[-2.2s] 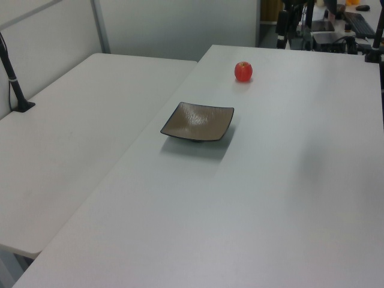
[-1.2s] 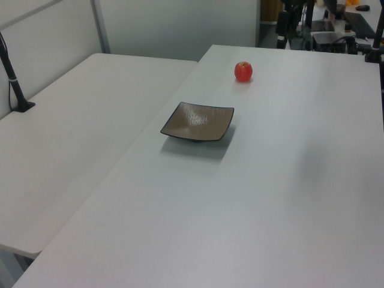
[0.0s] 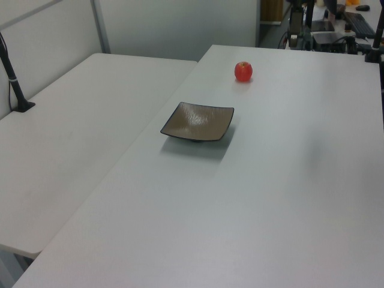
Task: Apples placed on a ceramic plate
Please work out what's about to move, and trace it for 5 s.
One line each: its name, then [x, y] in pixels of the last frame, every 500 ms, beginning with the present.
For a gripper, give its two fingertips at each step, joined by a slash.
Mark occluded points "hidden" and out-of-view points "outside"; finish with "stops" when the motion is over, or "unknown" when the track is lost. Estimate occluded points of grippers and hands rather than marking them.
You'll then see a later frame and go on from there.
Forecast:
red apple: [243, 71] [243, 71] [243, 71] [243, 71] [243, 71] [243, 71] [243, 71] [243, 72] [242, 70] [240, 57] [242, 35]
gripper: [293, 37]/[292, 46] [288, 22]/[285, 32] [271, 22]/[264, 33] [260, 31]/[251, 41] [256, 41]/[247, 52] [252, 54]/[243, 65] [249, 62]/[240, 73] [247, 65]/[239, 75] [246, 66]/[239, 74] [243, 49]/[236, 58] [246, 28]/[239, 36]

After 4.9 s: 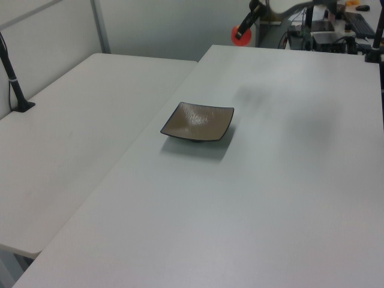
red apple: [241, 35] [251, 32] [247, 53] [231, 74] [211, 101] [202, 113] [198, 119] stops
gripper: [245, 29]/[237, 37] [253, 26]/[248, 33] [250, 47]/[244, 54] [232, 68]/[226, 75] [214, 94]/[207, 102] [202, 111]/[195, 121] [202, 109]/[192, 121] [202, 95]/[191, 107] [235, 48]/[220, 58] [290, 19]/[272, 25] [308, 26]/[292, 33]

